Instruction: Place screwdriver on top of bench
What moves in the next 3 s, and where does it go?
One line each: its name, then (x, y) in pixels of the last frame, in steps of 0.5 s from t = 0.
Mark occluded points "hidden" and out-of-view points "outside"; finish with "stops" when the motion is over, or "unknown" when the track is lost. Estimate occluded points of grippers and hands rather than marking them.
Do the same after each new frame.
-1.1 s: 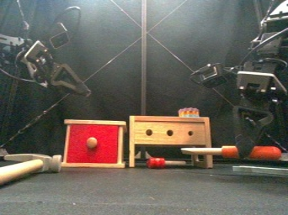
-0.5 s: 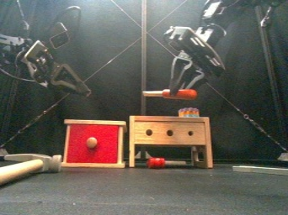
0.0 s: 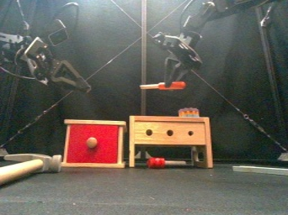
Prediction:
orange-handled wooden screwdriver: (164, 86) (170, 96) (165, 112) (165, 116) (166, 118) (166, 118) hidden
robot's right gripper: (173, 78) (179, 96) (174, 105) (174, 109) (174, 111) (174, 111) (174, 107)

